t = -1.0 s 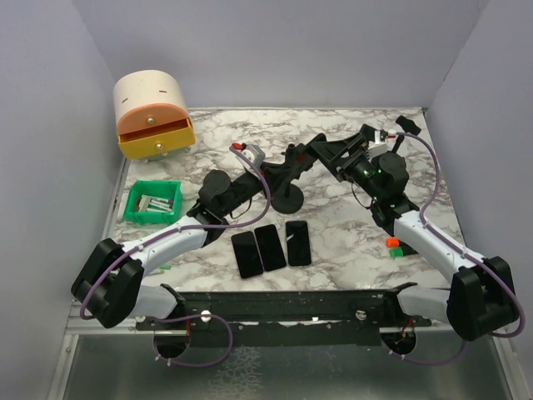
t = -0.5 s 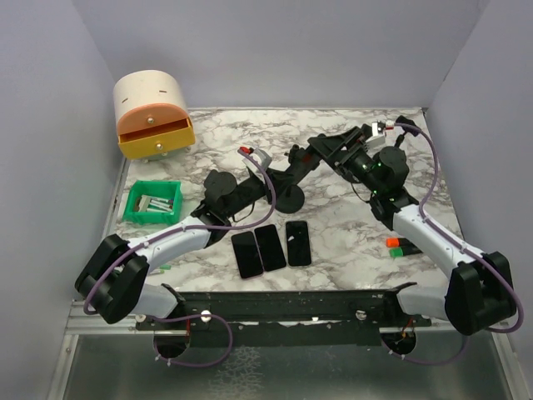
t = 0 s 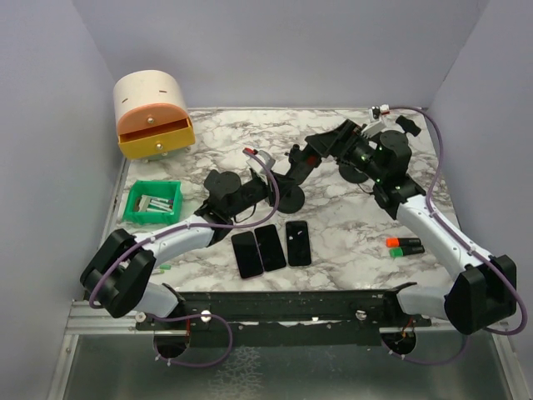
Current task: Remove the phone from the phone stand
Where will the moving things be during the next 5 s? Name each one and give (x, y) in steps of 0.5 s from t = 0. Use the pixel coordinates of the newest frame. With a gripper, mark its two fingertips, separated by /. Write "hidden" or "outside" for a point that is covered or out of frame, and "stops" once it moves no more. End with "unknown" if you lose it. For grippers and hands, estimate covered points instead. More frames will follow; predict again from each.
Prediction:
robot's left gripper: (294, 180)/(295, 181) (297, 180)/(298, 181) (294, 179)/(302, 186) (278, 169)/(297, 183) (282, 158)/(298, 172) (289, 158)/(299, 166) (294, 160)/(298, 163) (288, 160)/(291, 162) (291, 163)/(293, 164) stops
robot's right gripper: (308, 138)/(322, 144) (305, 142)/(322, 145) (305, 144)/(319, 145) (296, 146)/(316, 143) (296, 150)/(319, 144) (295, 150)/(318, 144) (296, 149)/(319, 143) (292, 148)/(316, 143) (296, 151)/(319, 147) (297, 153)/(319, 148) (298, 156)/(319, 150)

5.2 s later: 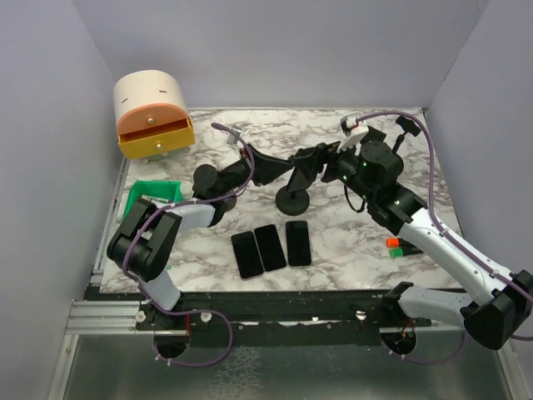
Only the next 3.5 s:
black smartphone: (305, 172) (308, 176) (323, 183) (338, 219) (337, 249) (331, 243) stops
robot's left gripper: (289, 161)/(290, 163) (274, 150)/(282, 155) (281, 164)/(292, 183) (264, 184)/(283, 210) (249, 187)/(271, 208) (247, 190)/(270, 210) stops
robot's right gripper: (298, 158)/(319, 152) (300, 162)/(320, 154) (318, 164)/(338, 156) (330, 202)/(353, 198) (326, 232)/(349, 232) (319, 225)/(341, 226) (318, 226)/(339, 227) (319, 228)/(345, 230)

